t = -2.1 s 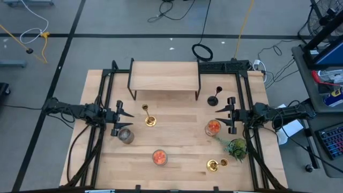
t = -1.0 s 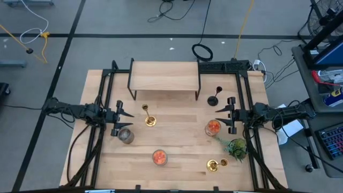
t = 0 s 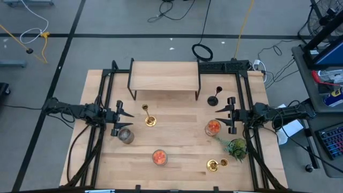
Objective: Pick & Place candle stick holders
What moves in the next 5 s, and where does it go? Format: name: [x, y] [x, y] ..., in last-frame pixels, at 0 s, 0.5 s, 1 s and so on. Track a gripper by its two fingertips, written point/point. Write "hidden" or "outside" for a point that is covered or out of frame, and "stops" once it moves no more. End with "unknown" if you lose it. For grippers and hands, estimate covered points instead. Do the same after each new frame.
gold candlestick holder: [149, 116] [149, 116] [149, 116] [149, 116] [149, 116] [149, 116] [152, 112] [155, 107] [153, 90] [142, 68] [138, 58]
robot's left gripper: [134, 118]/[133, 124] [134, 118]/[133, 124] [133, 116]/[131, 122] [133, 107]/[133, 113] [140, 108]/[141, 113] [146, 110]/[147, 116] [151, 112]/[152, 116] [155, 110]/[155, 111] [157, 87]/[157, 87] [142, 62]/[143, 63] [140, 54]/[141, 54]

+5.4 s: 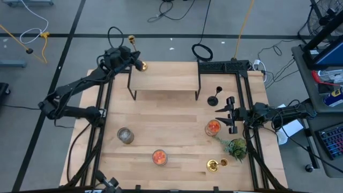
robot's left gripper: [139, 52]/[140, 52] [139, 52]/[141, 54] [139, 55]/[141, 56] [136, 58]/[139, 60] [137, 76]/[139, 78] [141, 85]/[142, 87] stops
robot's right gripper: [215, 118]/[215, 113] [215, 119]/[215, 113] [216, 117]/[216, 112] [216, 117]/[216, 112] [214, 105]/[216, 101] [216, 100]/[218, 96] [220, 94]/[223, 92] [217, 93]/[221, 91] [214, 95]/[217, 92] [213, 99]/[216, 96] [212, 95]/[214, 92]

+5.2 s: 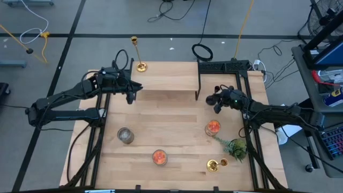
black candlestick holder: [213, 96] [213, 87] [213, 78] [202, 71] [179, 67] [169, 63] [168, 62] stops
robot's left gripper: [142, 85]/[143, 87] [142, 86]/[143, 88] [143, 89]/[144, 92] [143, 89]/[144, 92] [143, 88]/[144, 91] [143, 88]/[144, 91] [143, 88]/[144, 91] [143, 88]/[144, 91] [143, 89]/[144, 91] [143, 91]/[144, 93] [144, 93]/[145, 96]
robot's right gripper: [212, 94]/[213, 93] [210, 95]/[210, 95] [216, 83]/[216, 83] [203, 69]/[203, 68] [175, 65]/[175, 65] [169, 61]/[169, 61] [168, 61]/[168, 60] [168, 60]/[168, 59] [167, 62]/[169, 60] [173, 67]/[176, 63] [183, 94]/[185, 89]

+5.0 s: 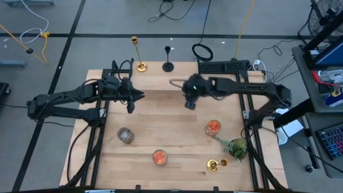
gold candlestick holder: [217, 165] [217, 165] [217, 165] [217, 165] [217, 165] [217, 165] [215, 163] [203, 137] [188, 106] [185, 70] [189, 55]
robot's right gripper: [183, 94]/[185, 89] [209, 123]/[208, 118] [224, 146]/[220, 141] [226, 156]/[221, 151] [226, 165]/[221, 161] [223, 167]/[218, 163] [216, 167]/[214, 165] [207, 156]/[206, 156] [185, 108]/[185, 107] [184, 58]/[184, 57] [189, 47]/[190, 47]

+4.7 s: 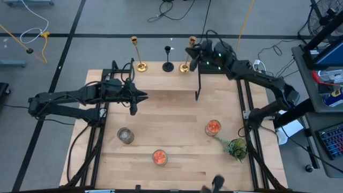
gray glass candle jar: [126, 136] [126, 136] [126, 136] [126, 136] [126, 136] [126, 136] [126, 136] [126, 136] [133, 130] [141, 123] [146, 102]
robot's left gripper: [147, 94]/[148, 97] [148, 96]/[149, 99] [148, 96]/[149, 99] [148, 96]/[149, 99] [148, 99]/[149, 102] [141, 108]/[141, 111] [131, 116]/[132, 119] [126, 126]/[126, 129] [125, 129]/[125, 131] [134, 126]/[134, 126] [141, 94]/[141, 94]
robot's right gripper: [187, 49]/[187, 49] [189, 47]/[189, 47] [189, 49]/[189, 49] [188, 51]/[189, 50] [189, 57]/[191, 54] [190, 63]/[193, 60] [195, 75]/[197, 72] [198, 93]/[199, 89] [201, 102]/[201, 98] stops

